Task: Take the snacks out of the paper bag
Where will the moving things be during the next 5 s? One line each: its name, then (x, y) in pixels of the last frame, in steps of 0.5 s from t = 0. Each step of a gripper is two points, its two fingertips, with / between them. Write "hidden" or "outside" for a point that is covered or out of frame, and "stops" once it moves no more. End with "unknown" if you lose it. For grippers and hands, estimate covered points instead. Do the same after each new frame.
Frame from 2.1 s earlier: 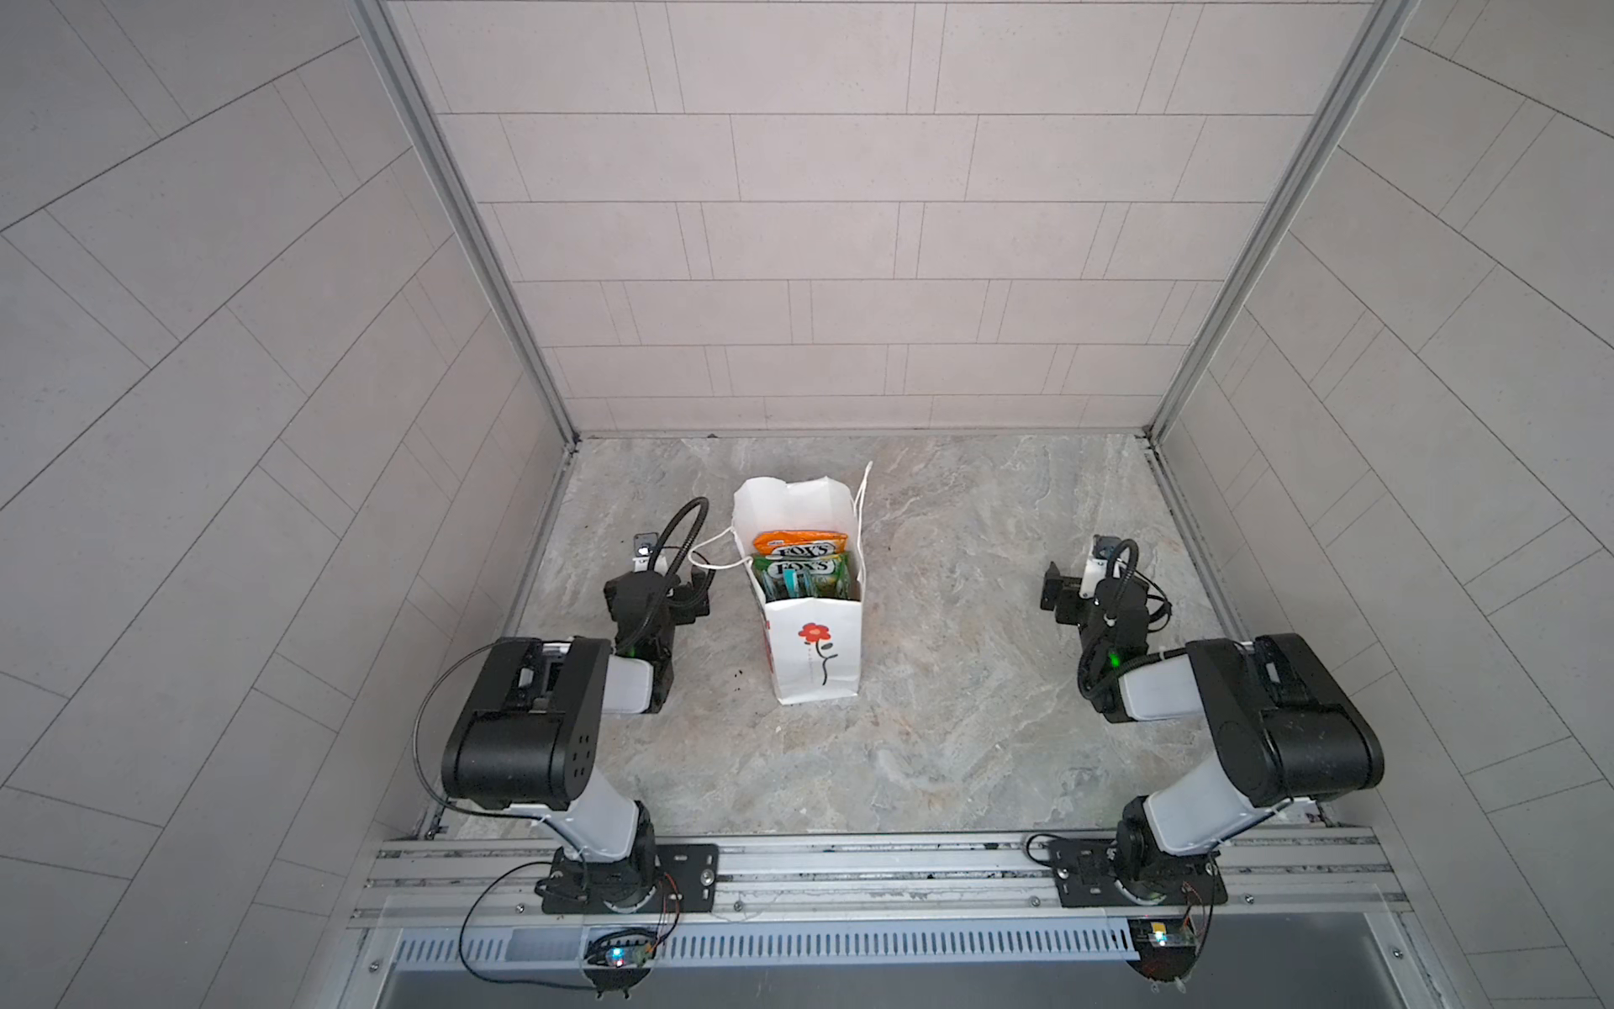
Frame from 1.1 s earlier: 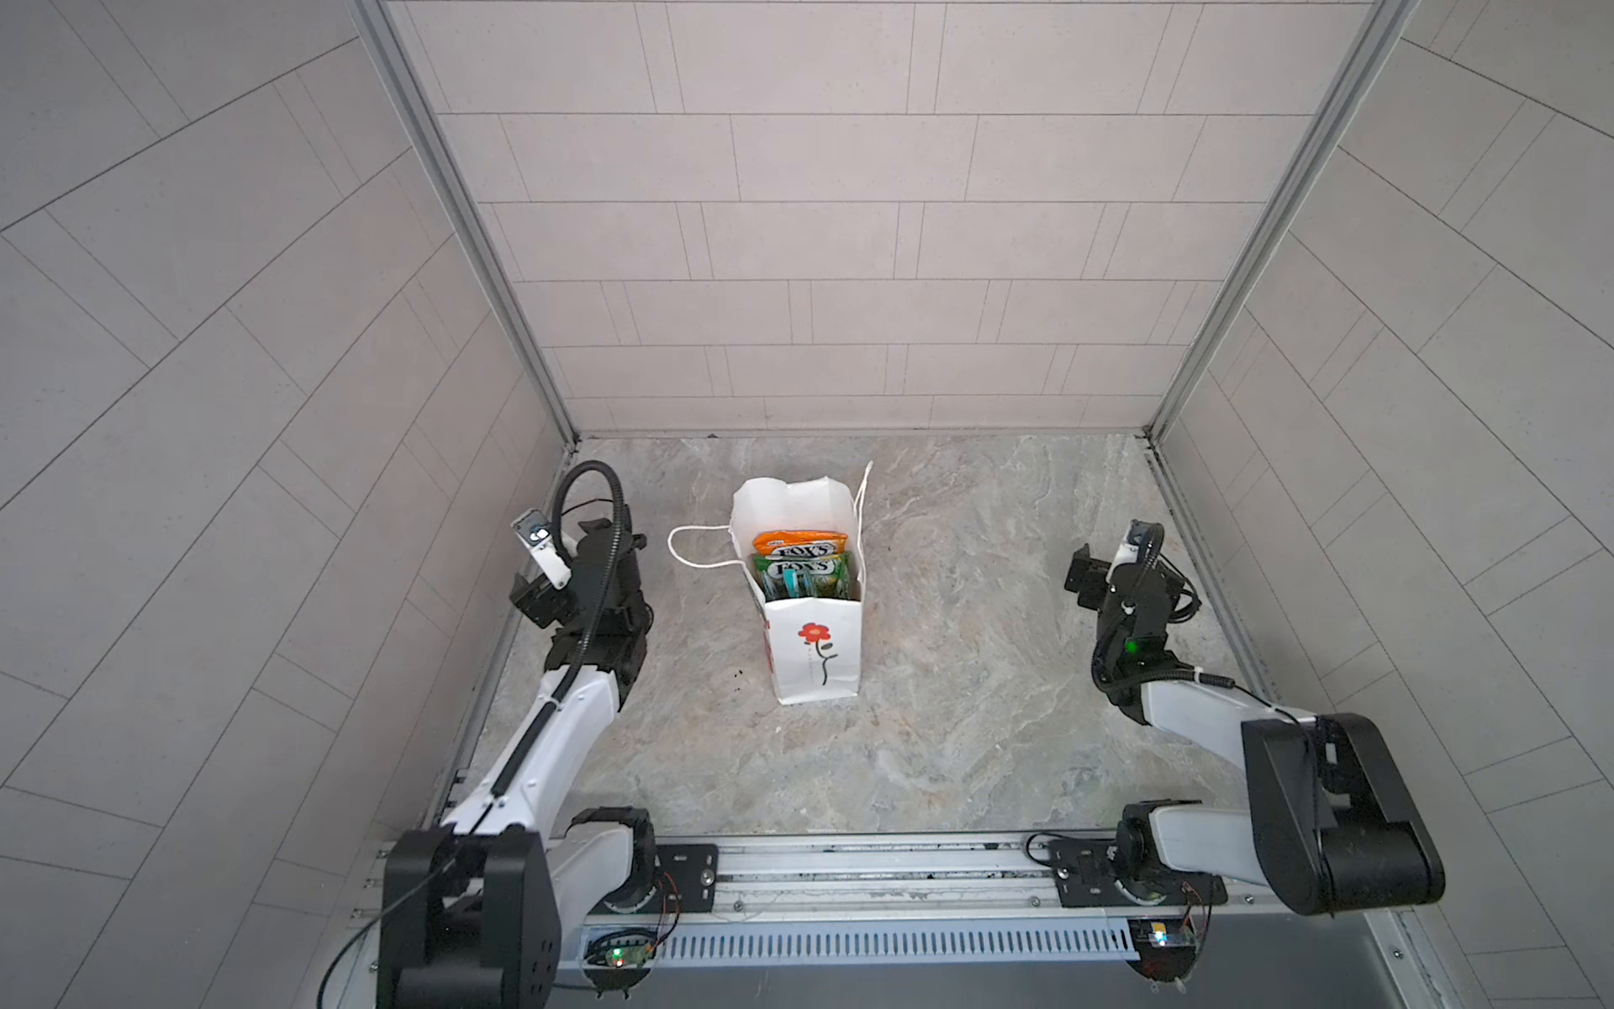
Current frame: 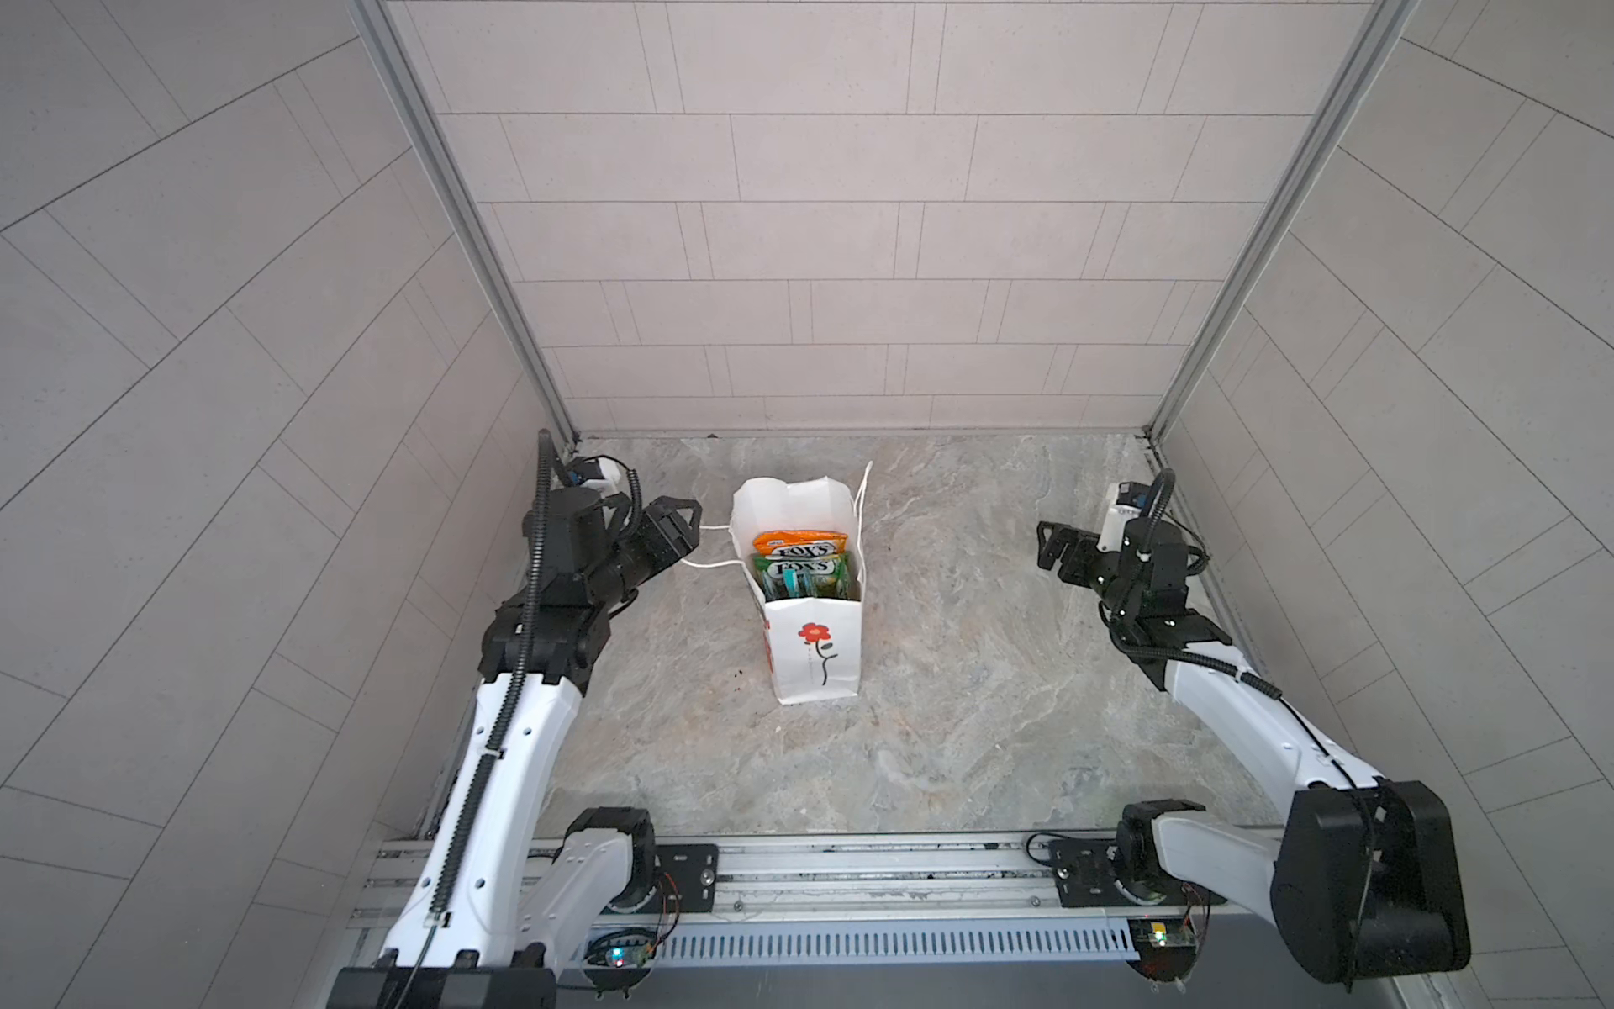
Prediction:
white paper bag with flowers: (804, 585) (804, 585) (804, 585) (799, 573) (786, 552) (778, 523) (787, 519) (804, 535) (820, 552) (830, 580) (830, 580)
yellow-green Fox's candy packet: (804, 575) (804, 575) (804, 575) (804, 565) (797, 545) (789, 517) (795, 513) (809, 528) (822, 545) (835, 560) (835, 560)
orange Fox's candy packet: (802, 557) (802, 557) (802, 557) (804, 547) (801, 527) (796, 500) (804, 499) (821, 516) (837, 535) (847, 550) (847, 550)
teal candy packet: (797, 585) (797, 585) (797, 585) (795, 571) (785, 550) (775, 523) (778, 520) (789, 532) (799, 547) hidden hidden
dark green snack packet: (825, 590) (825, 590) (825, 590) (819, 583) (800, 567) (785, 544) (792, 543) (809, 557) (825, 570) (842, 588) (842, 588)
left gripper: (696, 542)/(699, 507) (699, 532)/(701, 520) (703, 506)/(703, 498) (723, 469)/(723, 462) (739, 434)/(739, 427) (759, 405)/(759, 399) (792, 416)/(792, 410) (830, 452)/(830, 446) (865, 487)/(865, 479) (868, 499)/(868, 492) (857, 502)/(857, 494)
right gripper: (1039, 563)/(1039, 525) (1037, 568)/(1037, 530) (1006, 579)/(996, 546) (928, 619)/(907, 590) (865, 627)/(841, 600) (833, 605)/(812, 577) (859, 596)/(839, 564) (915, 597)/(897, 562) (966, 593)/(951, 552) (968, 575)/(938, 532) (915, 628)/(873, 595)

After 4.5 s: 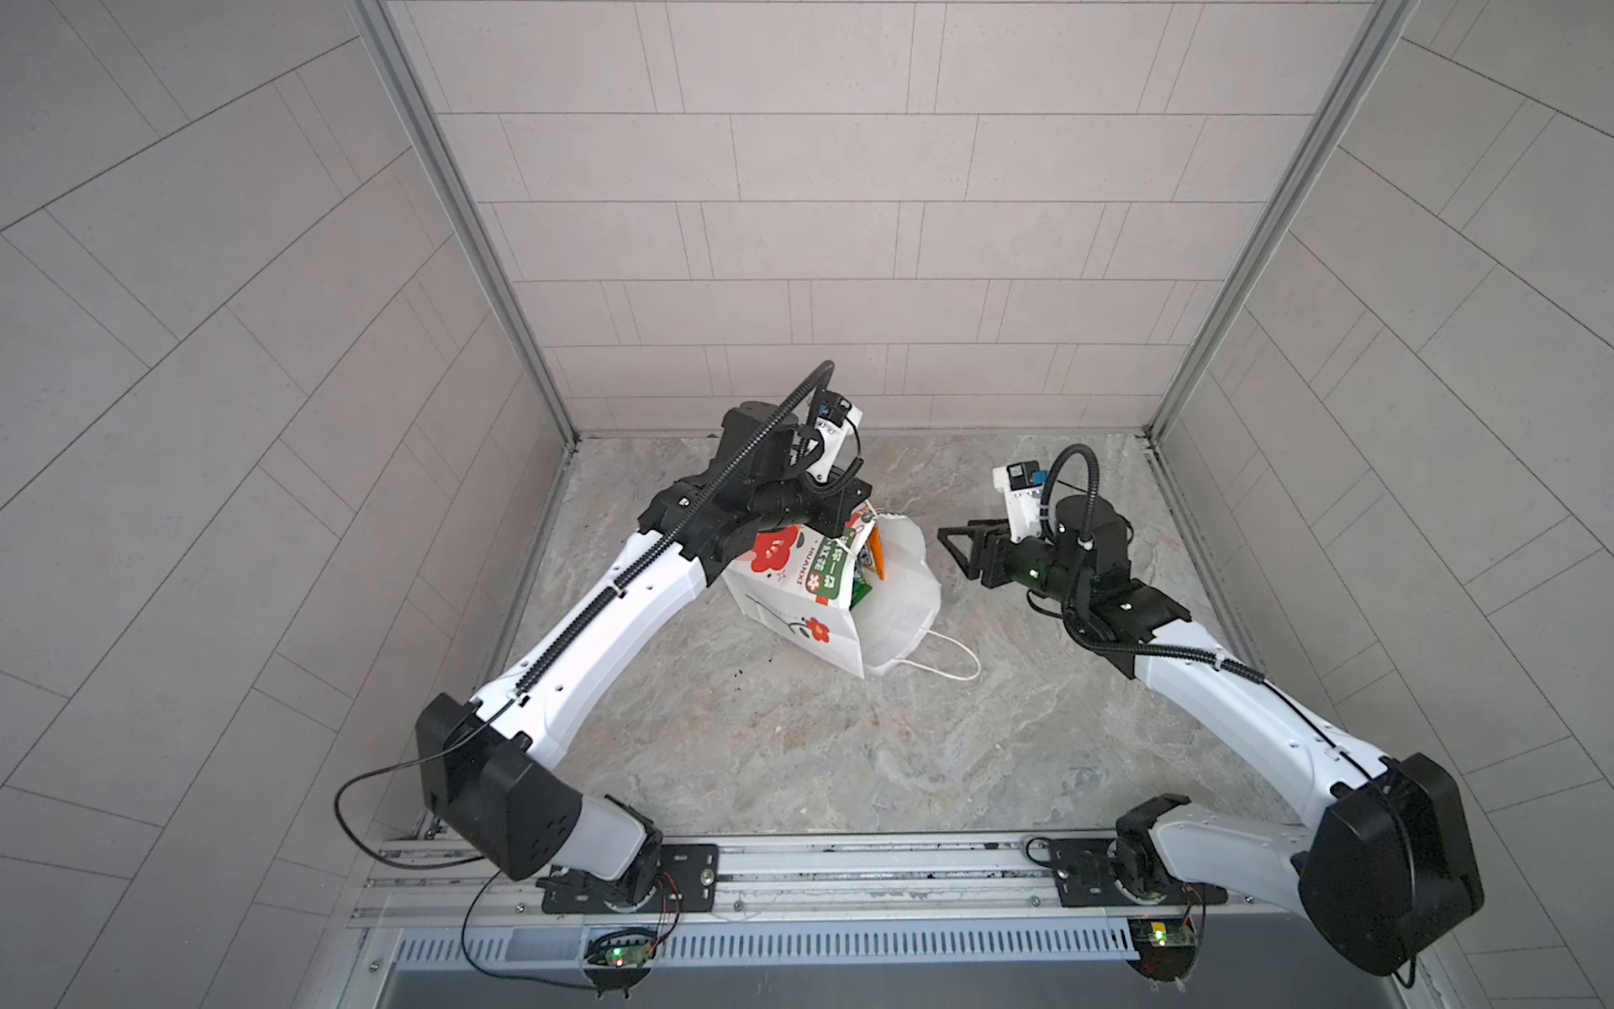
yellow-green Fox's candy packet: (835, 560) (835, 560) (835, 557) (835, 557) hidden hidden hidden (845, 550) (866, 545) (896, 541) (948, 527)
right gripper: (968, 575)/(938, 532) (915, 628)/(873, 595) (885, 643)/(850, 615) (870, 621)/(842, 585) (855, 605)/(832, 570) (845, 593)/(830, 569) (835, 581)/(827, 568) (856, 576)/(851, 566) (893, 577)/(888, 567) (934, 572)/(931, 562) (988, 562)/(985, 552)

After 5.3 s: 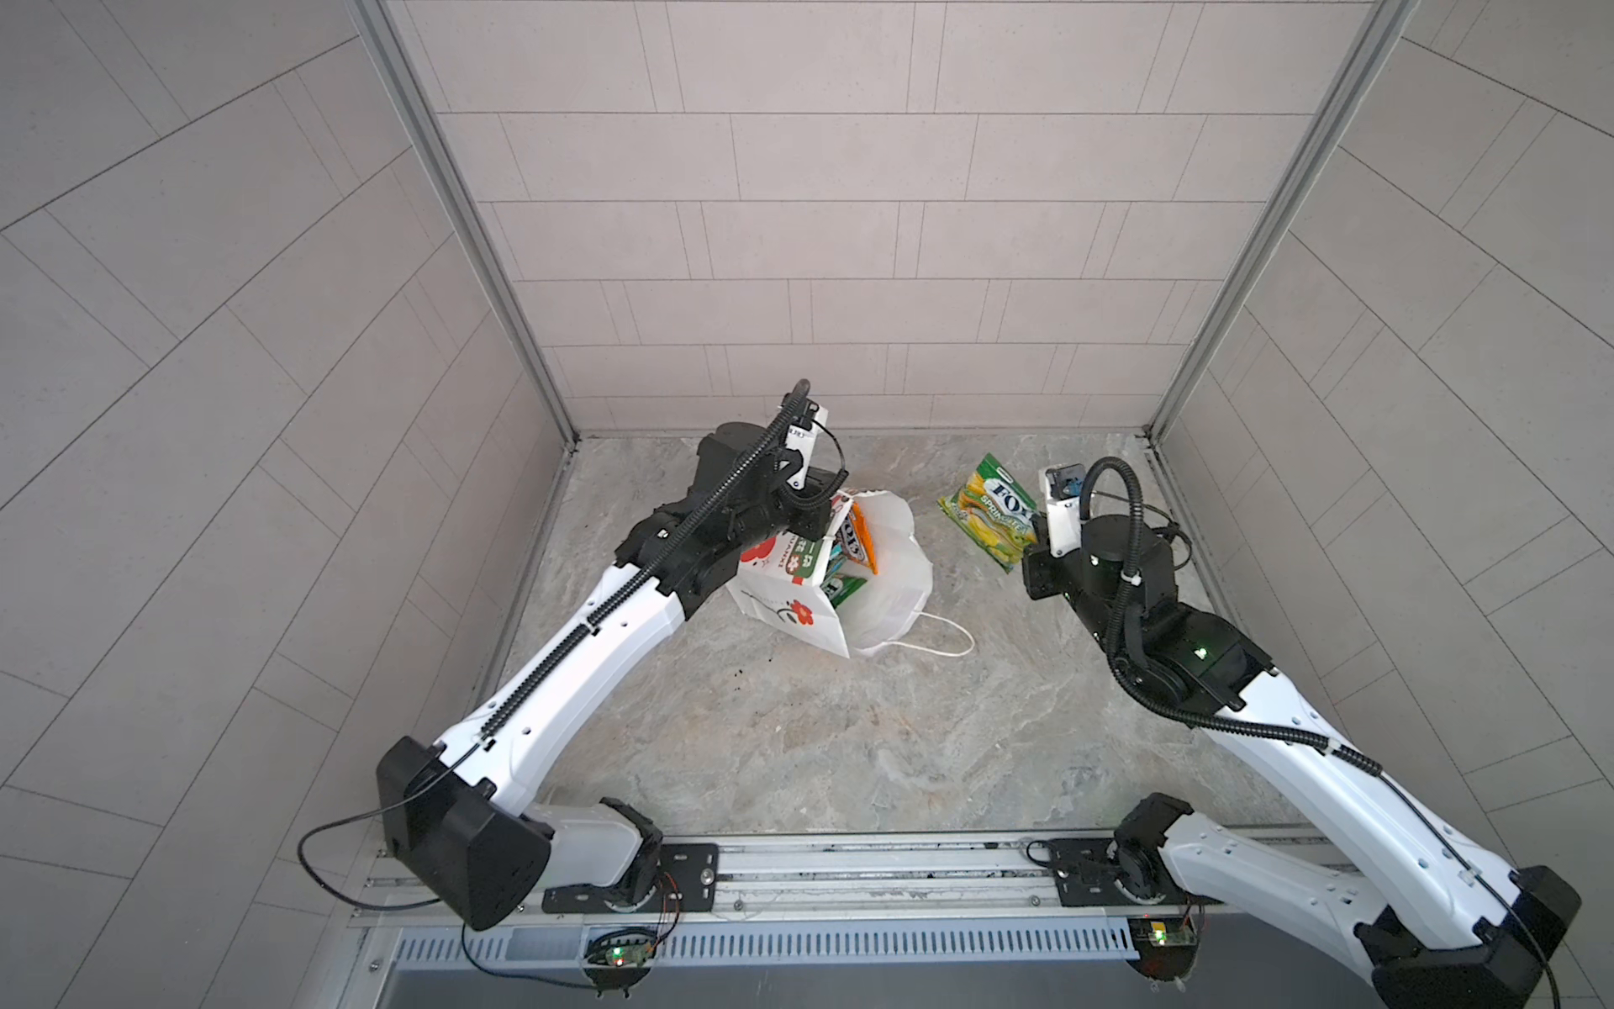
yellow-green Fox's candy packet: (994, 512) (990, 528) (973, 534) (955, 522) stops
right gripper: (1029, 552)/(1026, 542) (1013, 548)/(1012, 538) (984, 536)/(984, 526) (983, 526)/(983, 516) (985, 531)/(987, 510) (992, 538)/(993, 507) (996, 555)/(986, 520) (970, 594)/(936, 555) (918, 627)/(877, 594) (881, 628)/(846, 596) (863, 616)/(834, 582)

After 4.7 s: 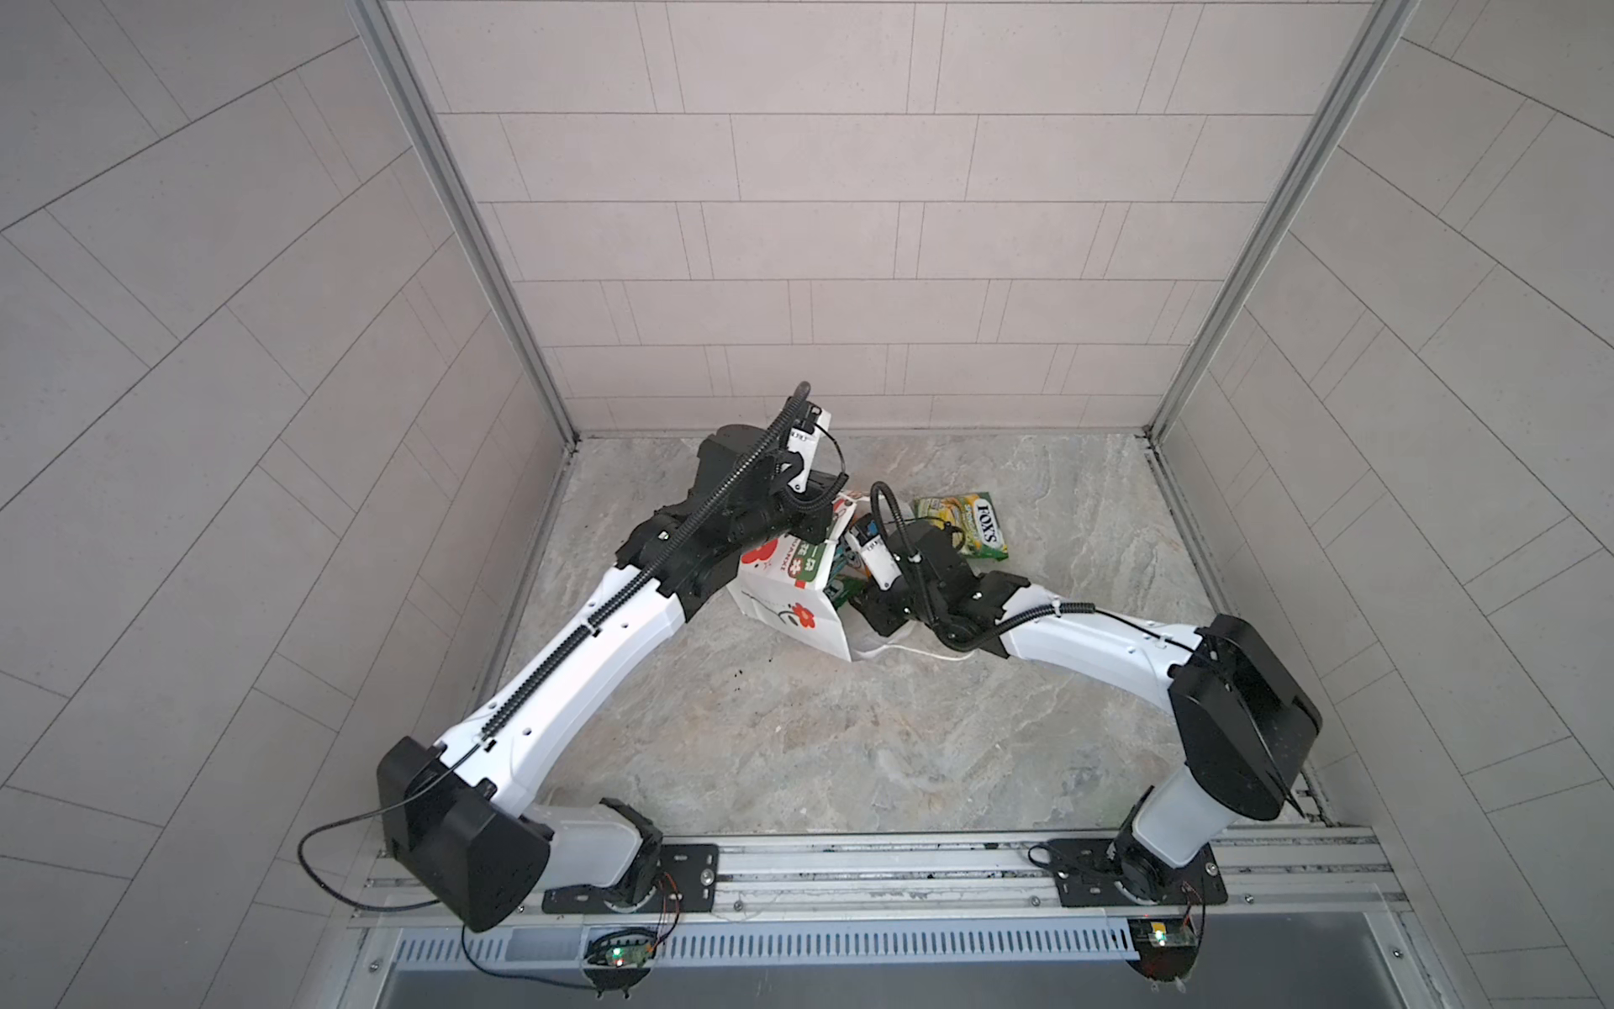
orange Fox's candy packet: (842, 547) (838, 546) (832, 542) hidden hidden (849, 545) (870, 542) (902, 544) (964, 536) (1017, 535) (1042, 534)
right gripper: (870, 623)/(837, 590) (858, 611)/(831, 577) (844, 597)/(824, 562) (827, 582)/(817, 560) (829, 575)/(824, 565) (862, 575)/(857, 565) (893, 575)/(888, 565) (937, 569)/(934, 559) (993, 555)/(990, 545) (1038, 549)/(1037, 539) (1060, 547)/(1061, 536)

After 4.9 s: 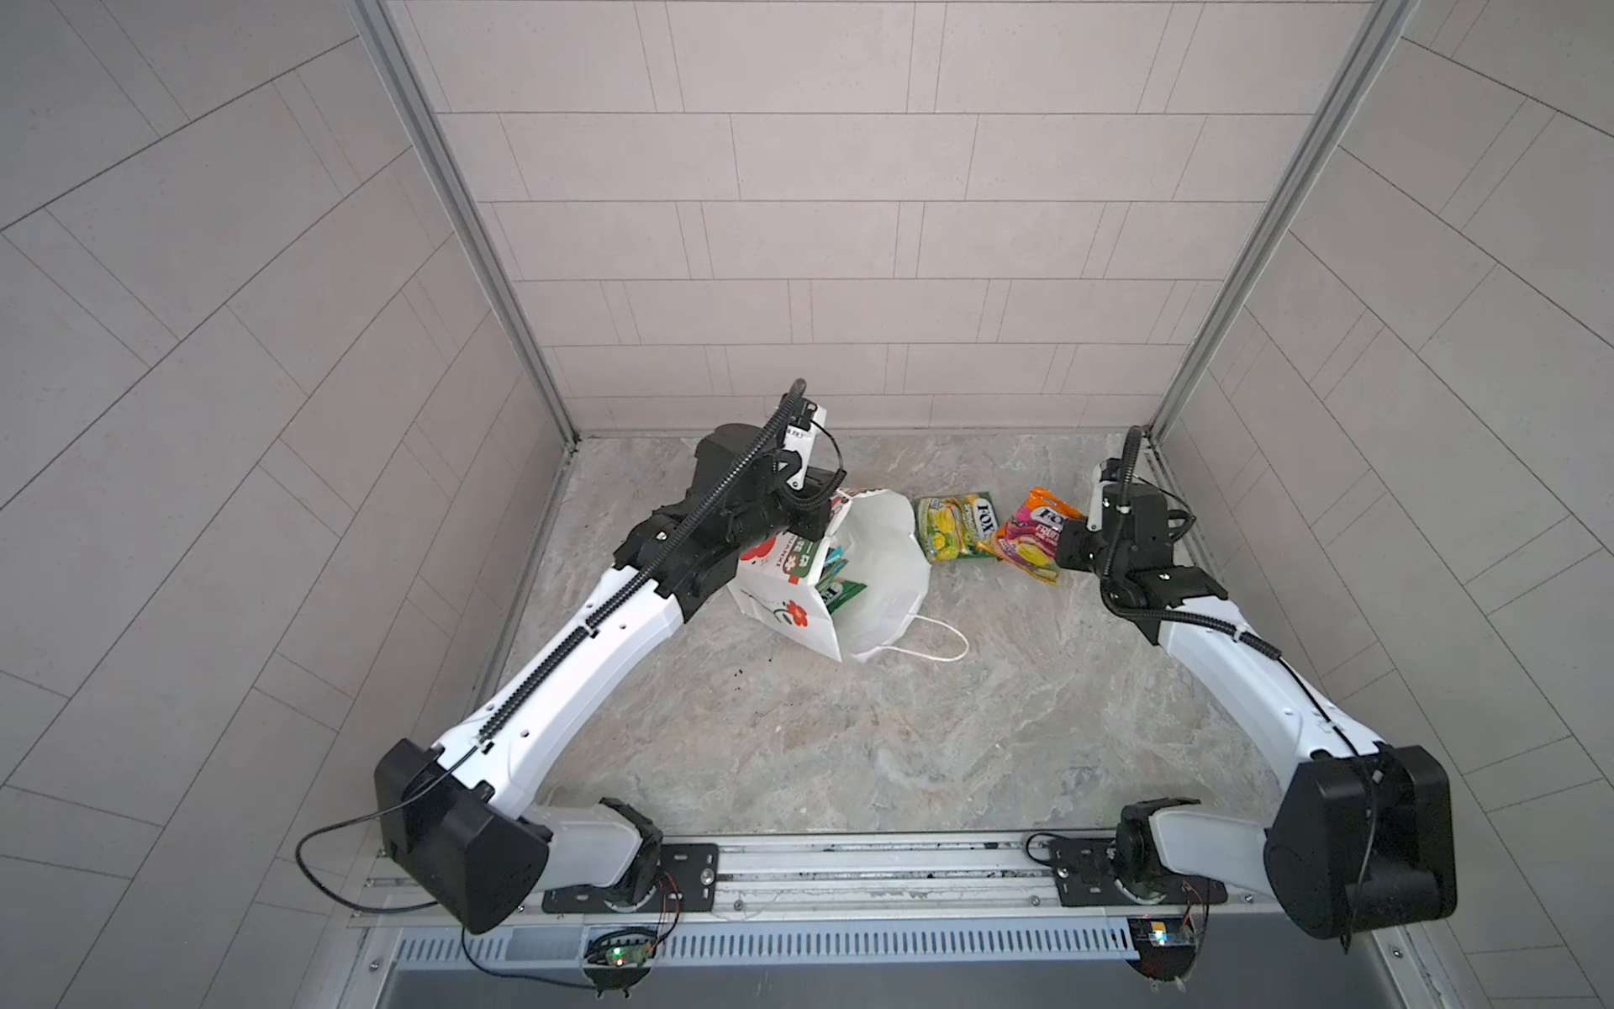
right gripper: (1057, 547)/(1057, 537) (1075, 543)/(1077, 533) (1081, 531)/(1083, 521) (1079, 517)/(1083, 506) (1077, 517)/(1092, 494) (1082, 528)/(1093, 499) (1014, 570)/(1001, 536) (946, 613)/(908, 573) (885, 633)/(852, 605) (849, 610)/(836, 576) (829, 592)/(827, 554)

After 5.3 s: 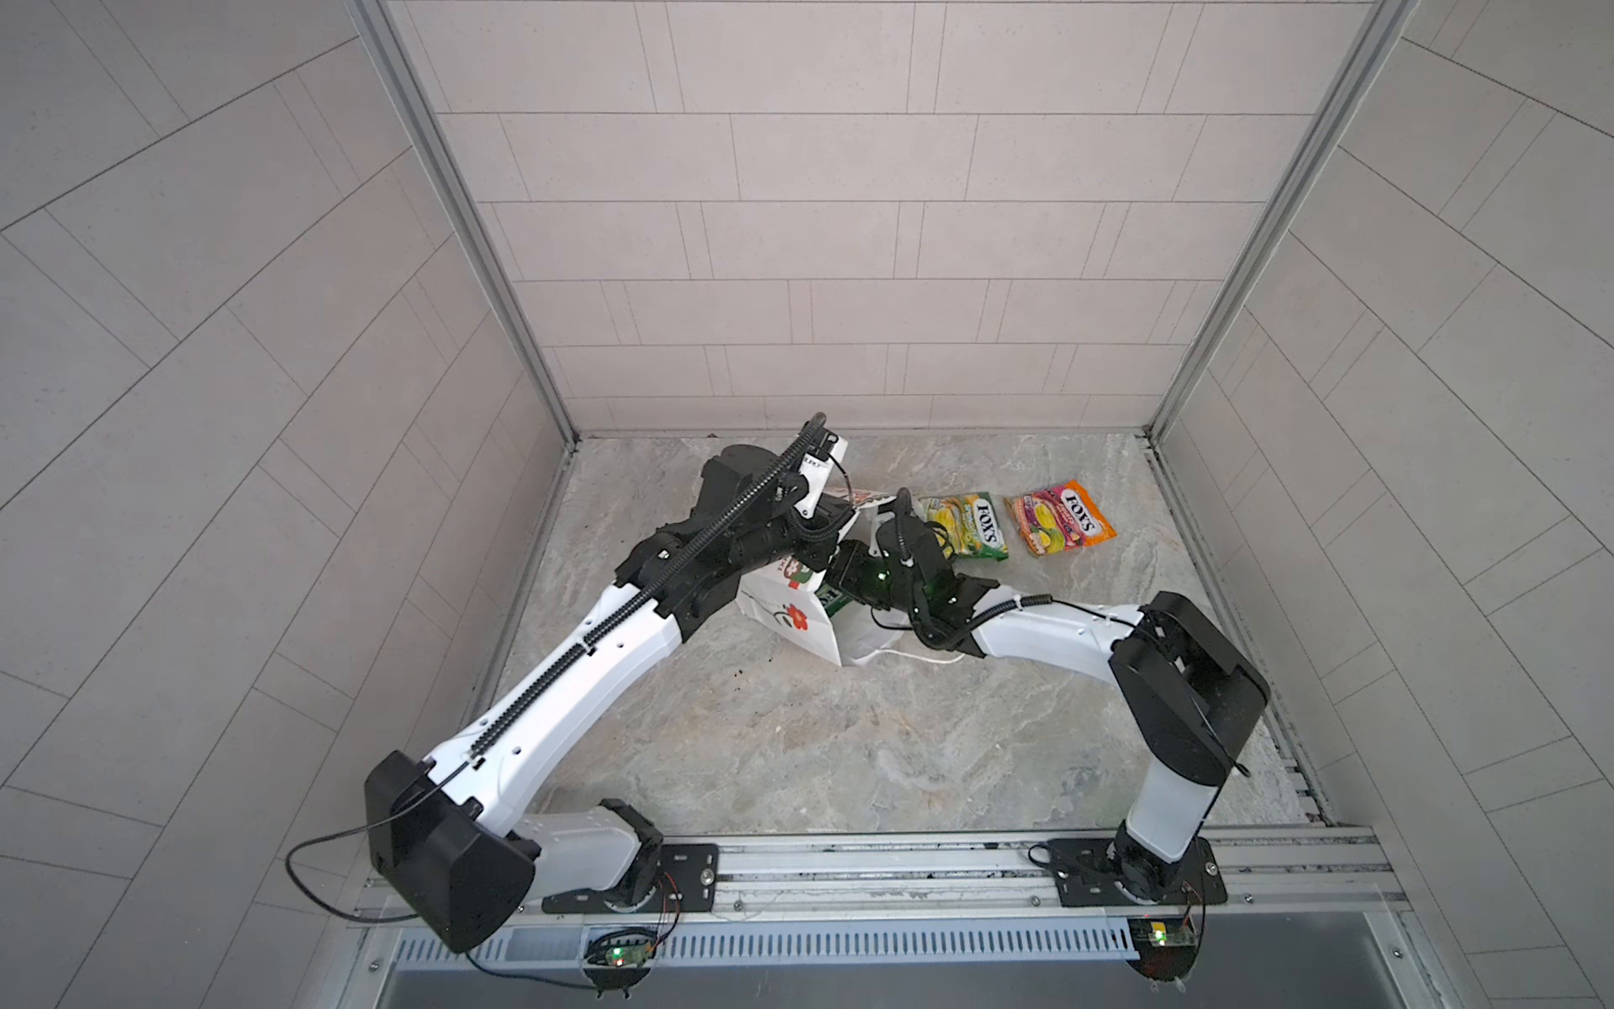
teal candy packet: hidden hidden hidden hidden hidden (842, 579) (872, 575) (915, 559) (965, 550) (961, 572) (957, 594)
right gripper: (827, 585)/(827, 547) (820, 580)/(822, 542) (812, 583)/(815, 555) (820, 576)/(821, 566) (831, 578)/(831, 568) (847, 580)/(846, 569) (878, 578)/(875, 568) (923, 565)/(921, 555) (971, 555)/(968, 545) (967, 574)/(966, 565) (964, 593)/(964, 585)

